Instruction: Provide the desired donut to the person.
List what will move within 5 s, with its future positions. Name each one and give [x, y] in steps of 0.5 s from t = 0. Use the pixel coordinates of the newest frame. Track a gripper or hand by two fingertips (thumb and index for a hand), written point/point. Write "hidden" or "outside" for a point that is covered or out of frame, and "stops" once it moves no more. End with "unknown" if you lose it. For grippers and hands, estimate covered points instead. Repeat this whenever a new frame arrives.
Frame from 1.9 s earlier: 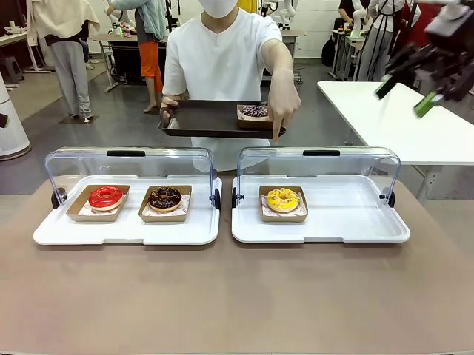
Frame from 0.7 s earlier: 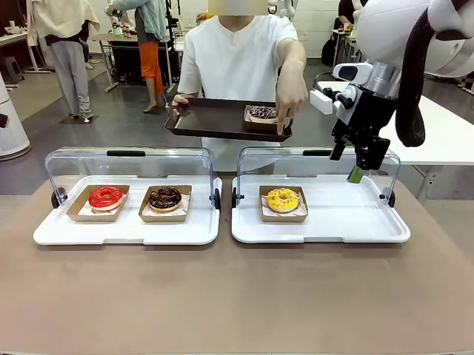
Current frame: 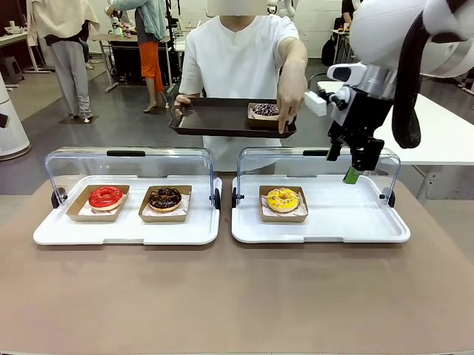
human hand on the right: [279, 112]/[281, 133] [279, 112]/[281, 132] [281, 109]/[284, 126] [284, 107]/[289, 120] [285, 106]/[290, 117] stops
robot's right gripper: [330, 163]/[346, 184] [300, 187]/[304, 207] [290, 189]/[299, 210] [291, 203]/[300, 223] [291, 204]/[300, 224] [289, 203]/[298, 223] [288, 204]/[295, 224] [292, 210]/[298, 230] stops

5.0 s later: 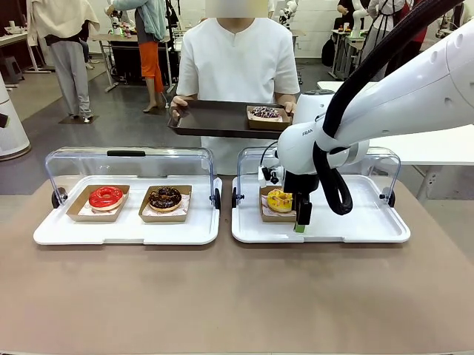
yellow donut in a cardboard box: [283, 203] [283, 203] [284, 205] [283, 206] [283, 211] [291, 212] [305, 177] [295, 139] [280, 130] stops
dark serving tray with handles: [232, 119] [231, 118] [231, 118] [232, 118] [231, 117] [232, 115] [233, 114] [232, 113] [226, 121] [226, 131] [227, 135]
white-sprinkled chocolate donut in a cardboard box: [267, 117] [267, 117] [267, 117] [267, 116] [266, 114] [267, 112] [267, 111] [268, 110] [267, 117] [269, 126] [270, 129]
human hand on the left: [187, 104]/[179, 116] [187, 104]/[179, 115] [187, 104]/[179, 115] [187, 104]/[179, 115] [187, 102]/[179, 114] [188, 102]/[179, 112] [188, 102]/[180, 112] [184, 102]/[176, 111] [177, 106]/[168, 117] [174, 114]/[164, 126] [173, 118]/[163, 130]
human hand on the right: [287, 109]/[293, 117] [287, 109]/[293, 117] [287, 109]/[293, 117] [287, 108]/[293, 116] [286, 106]/[292, 114] [284, 103]/[292, 112] [281, 100]/[292, 110] [282, 100]/[293, 110] [283, 104]/[292, 115] [285, 111]/[295, 123] [285, 115]/[296, 126]
robot's right gripper: [295, 211]/[298, 232] [295, 224]/[296, 227] [295, 222]/[296, 228] [295, 225]/[296, 225] [296, 223]/[296, 224] [309, 231]/[309, 231] [325, 195]/[325, 196] [315, 146]/[316, 147] [298, 137]/[299, 137] stops

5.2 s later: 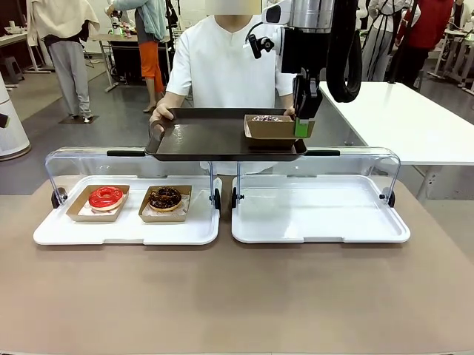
yellow donut in a cardboard box: [281, 129] [279, 128] [278, 127] [253, 117] [221, 105] [209, 110] [208, 121] [208, 129] stops
human hand on the right: [285, 115]/[296, 126] [285, 115]/[297, 127] [286, 115]/[298, 128] [288, 114]/[301, 128] [291, 113]/[304, 129] [292, 113]/[305, 129] [292, 114]/[305, 129] [291, 114]/[304, 129] stops
robot's right gripper: [299, 136]/[300, 136] [299, 136]/[300, 136] [299, 136]/[299, 136] [281, 102]/[282, 102] [235, 108]/[235, 108] [222, 116]/[222, 116] [221, 130]/[221, 130] [223, 138]/[223, 140] [222, 129]/[222, 142] [222, 126]/[222, 141] [224, 124]/[224, 140]

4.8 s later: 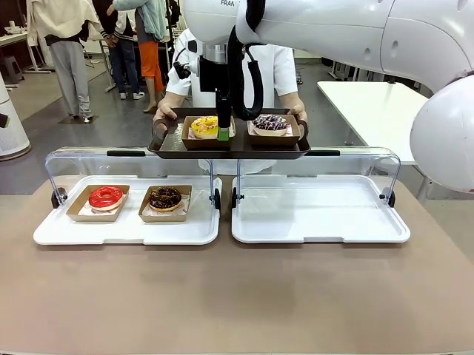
yellow donut in a cardboard box: [208, 132] [206, 132] [205, 131] [203, 130] [218, 125] [233, 120] [267, 116] [313, 112] [359, 109] [382, 114] [400, 121]
dark serving tray with handles: [229, 134] [227, 134] [226, 134] [224, 132] [238, 128] [253, 123] [281, 118] [318, 113] [355, 108] [376, 112] [391, 118]
white-sprinkled chocolate donut in a cardboard box: [273, 129] [270, 129] [268, 129] [264, 127] [276, 122] [288, 117] [308, 111] [332, 105] [356, 99] [371, 103] [384, 109]
human hand on the left: [176, 118]/[166, 129] [175, 118]/[164, 129] [173, 118]/[162, 129] [170, 118]/[159, 129] [182, 114]/[174, 127] [194, 111]/[188, 124] [229, 111]/[227, 123] [280, 111]/[282, 122] [331, 112]/[338, 122] [362, 120]/[368, 129] [389, 130]/[393, 138]
human hand on the right: [289, 113]/[301, 128] [286, 113]/[300, 128] [285, 113]/[297, 128] [281, 112]/[293, 126] [291, 109]/[301, 120] [300, 106]/[308, 115] [311, 101]/[315, 109] [323, 96]/[322, 104] [335, 91]/[330, 99] [348, 95]/[345, 101] [361, 103]/[362, 105]
robot's right gripper: [223, 124]/[222, 140] [231, 119]/[232, 134] [259, 108]/[263, 127] [283, 115]/[286, 137] [277, 113]/[281, 135] [278, 113]/[281, 135] [278, 113]/[281, 135] [292, 106]/[296, 126] [380, 115]/[387, 135] [414, 112]/[424, 130] [443, 131]/[468, 142]

